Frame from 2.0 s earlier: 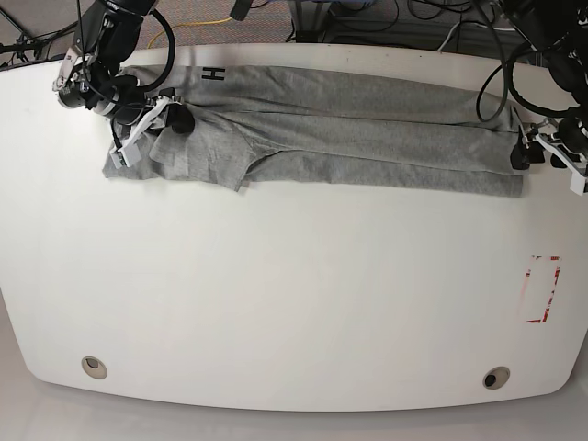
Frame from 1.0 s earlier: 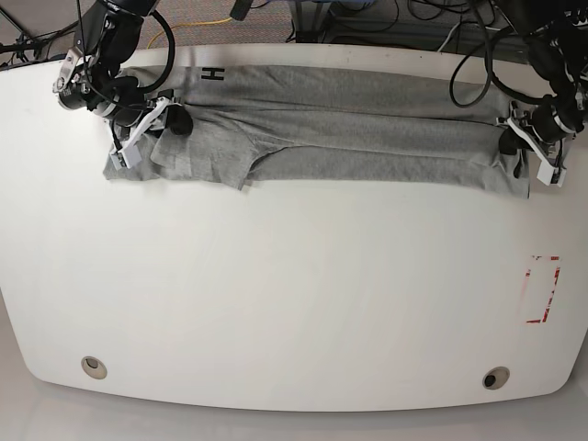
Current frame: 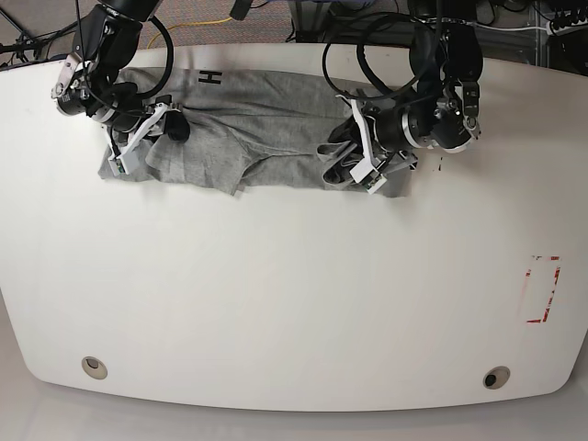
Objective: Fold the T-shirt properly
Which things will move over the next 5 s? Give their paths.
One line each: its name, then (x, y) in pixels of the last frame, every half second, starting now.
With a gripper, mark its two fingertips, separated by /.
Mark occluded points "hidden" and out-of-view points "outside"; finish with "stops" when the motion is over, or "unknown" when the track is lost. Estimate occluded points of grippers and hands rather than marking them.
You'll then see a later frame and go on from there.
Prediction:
grey T-shirt with black lettering: (255, 130) (253, 130) (253, 130) (253, 130) (253, 130) (255, 130) (250, 137) (241, 154) (254, 173) (267, 173) (275, 173)
robot's left gripper: (337, 156)/(335, 154) (316, 171)/(301, 156) (287, 179)/(273, 158) (387, 169)/(370, 154) (394, 146)/(391, 145) (393, 148)/(390, 147) (386, 150)/(383, 148) (361, 165)/(358, 164) (345, 163)/(342, 162) stops
robot's right gripper: (183, 140)/(167, 142) (182, 140)/(167, 142) (182, 144)/(166, 146) (163, 169)/(132, 173) (108, 139)/(82, 127) (159, 146)/(132, 138) (148, 142)/(145, 142) (124, 174)/(121, 174) (201, 200)/(198, 201) (261, 198)/(257, 199) (286, 202)/(265, 211)

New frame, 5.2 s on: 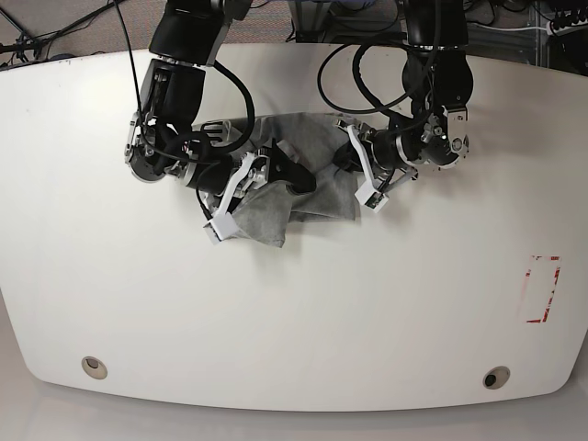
grey T-shirt with black lettering: (277, 174) (280, 172) (326, 159) (336, 159) (334, 160) (336, 162) (348, 163) (354, 164) (371, 167) (389, 171) (389, 171)
robot's left gripper: (344, 163)/(341, 161) (346, 163)/(344, 162) (394, 175)/(391, 173) (450, 202)/(447, 201) (383, 175)/(380, 172) (397, 189)/(395, 186) (406, 241)/(404, 239) (420, 232)/(417, 229) (399, 172)/(396, 169) (444, 214)/(441, 212) (411, 208)/(389, 196)
robot's right gripper: (306, 195)/(276, 211) (350, 178)/(315, 215) (307, 191)/(272, 222) (274, 191)/(257, 204) (281, 207)/(273, 213) (265, 199)/(257, 205) (284, 171)/(276, 178) (285, 186)/(276, 193) (272, 160)/(264, 167) (329, 135)/(321, 143) (301, 148)/(293, 157)

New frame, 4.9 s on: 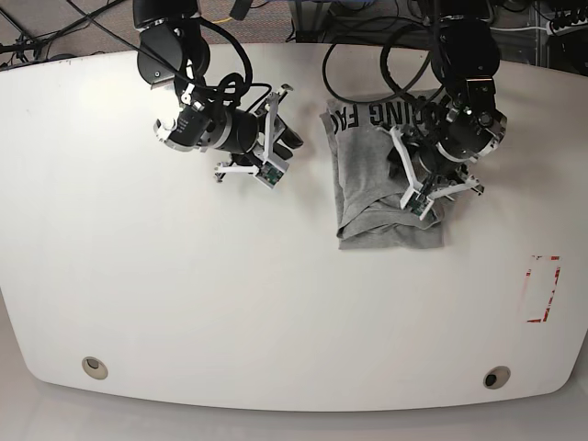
grey T-shirt with black lettering: (389, 171) (390, 172) (401, 176) (502, 187) (564, 163) stops
robot's left gripper: (418, 198)/(397, 185) (398, 208)/(363, 201) (417, 193)/(386, 185) (524, 199)/(497, 190) outside/(570, 171) (564, 222)/(534, 212) (466, 216)/(431, 209) (423, 100)/(388, 90) (411, 11)/(387, 4) outside outside
robot's right gripper: (301, 148)/(293, 157) (302, 146)/(294, 155) (300, 148)/(292, 157) (277, 160)/(268, 168) (266, 166)/(257, 174) (227, 191)/(217, 197) (176, 209)/(165, 213) (151, 135)/(140, 138) (149, 34)/(139, 37) outside outside

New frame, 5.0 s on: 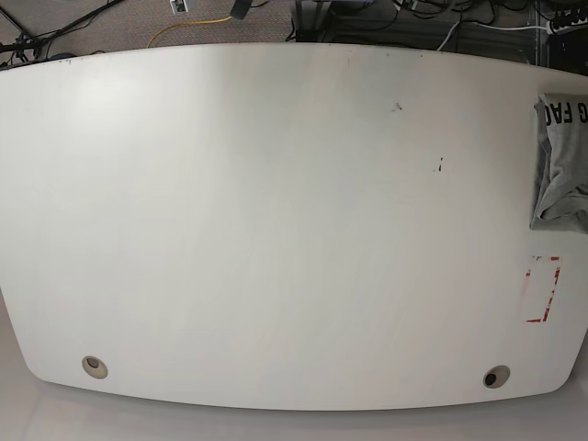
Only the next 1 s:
robot's left gripper: outside (396, 3)/(379, 2) (407, 2)/(390, 1)
robot's right gripper: outside (226, 6)/(218, 6) (219, 7)/(210, 7)

